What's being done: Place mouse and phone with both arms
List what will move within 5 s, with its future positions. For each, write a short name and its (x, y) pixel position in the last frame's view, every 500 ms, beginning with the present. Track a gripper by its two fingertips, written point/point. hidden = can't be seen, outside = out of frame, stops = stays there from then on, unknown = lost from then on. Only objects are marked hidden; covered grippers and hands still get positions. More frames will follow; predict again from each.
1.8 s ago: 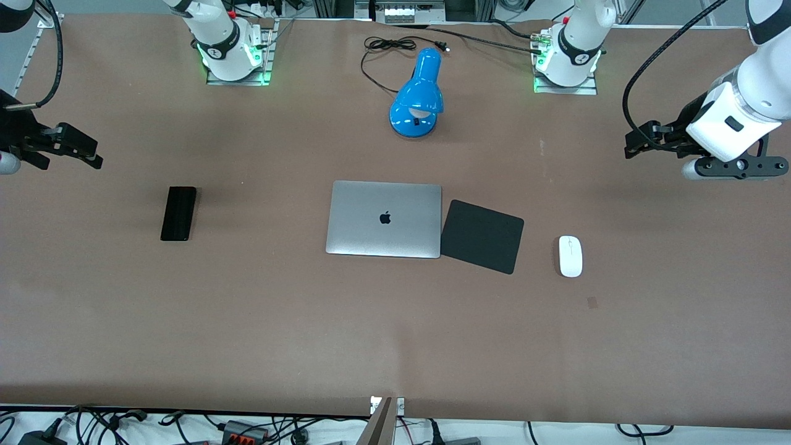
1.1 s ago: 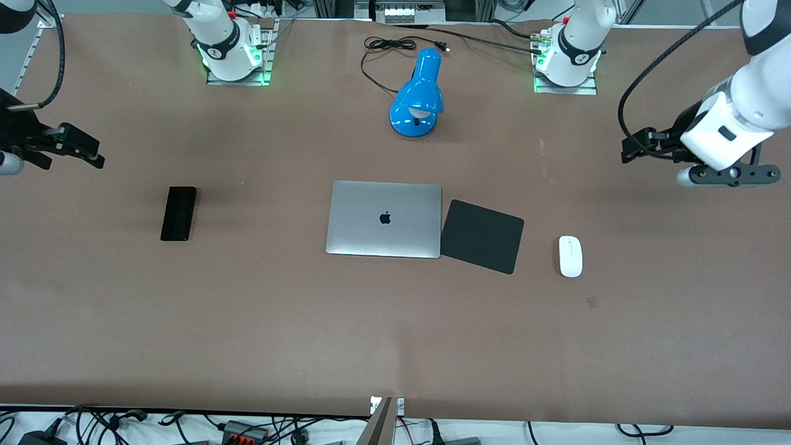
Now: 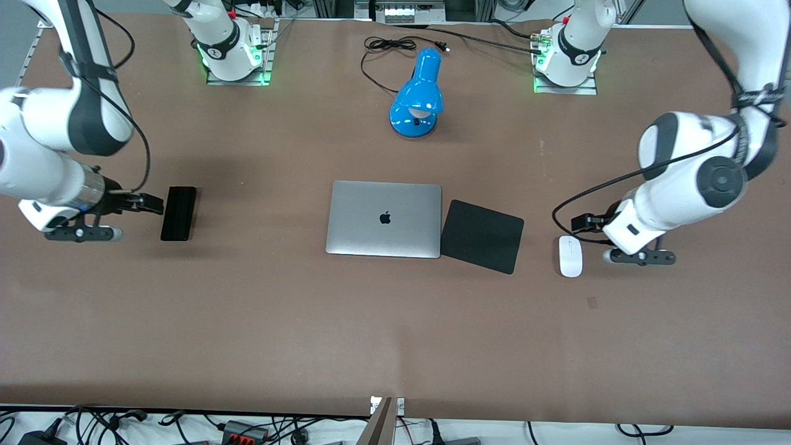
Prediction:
black smartphone: (179, 214) (179, 214) (179, 214) (179, 214) (179, 214) (179, 214) (180, 213) (191, 211) (217, 211) (244, 210) (265, 211)
white computer mouse: (570, 256) (570, 256) (570, 256) (570, 256) (570, 256) (570, 256) (568, 254) (554, 249) (523, 242) (492, 235) (489, 234)
robot's left gripper: (575, 231)/(612, 232) (558, 238)/(591, 240) (555, 250)/(587, 252) (557, 252)/(589, 255) (555, 256)/(587, 259) (556, 256)/(582, 259) (558, 257)/(579, 259) (542, 243)/(564, 246) (491, 231)/(513, 234) (484, 236)/(505, 239) (476, 234)/(497, 236)
robot's right gripper: (123, 211)/(160, 211) (145, 221)/(179, 224) (157, 221)/(188, 225) (158, 218)/(188, 223) (160, 217)/(190, 221) (163, 216)/(193, 220) (168, 214)/(192, 217) (169, 210)/(193, 213) (178, 216)/(204, 217) (230, 212)/(256, 213) (264, 209)/(289, 214)

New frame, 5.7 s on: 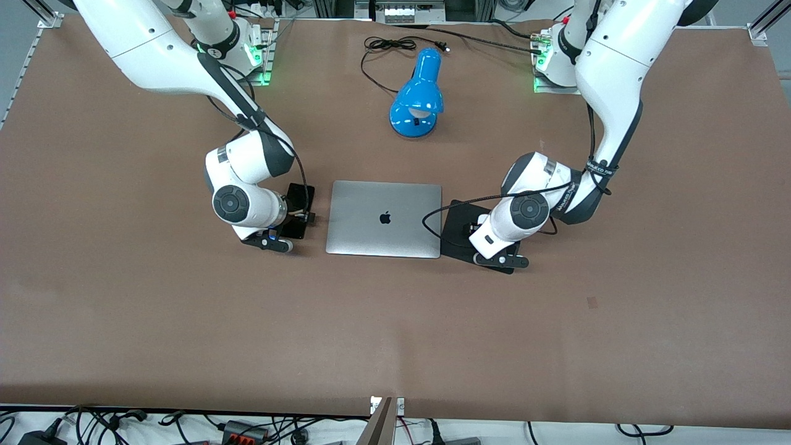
robot's left gripper: (472, 234)/(504, 236) (502, 225)/(538, 225) (582, 194)/(626, 188) (632, 171)/(681, 166) (625, 175)/(674, 170) (633, 159)/(682, 154) stops
robot's right gripper: (282, 211)/(306, 216) (286, 211)/(310, 216) (283, 211)/(312, 217) (253, 215)/(288, 220) (163, 224)/(206, 228) (72, 212)/(122, 217) (23, 208)/(74, 212) (17, 203)/(69, 205) (26, 191)/(78, 193) (43, 166)/(92, 168) (42, 157)/(92, 159)

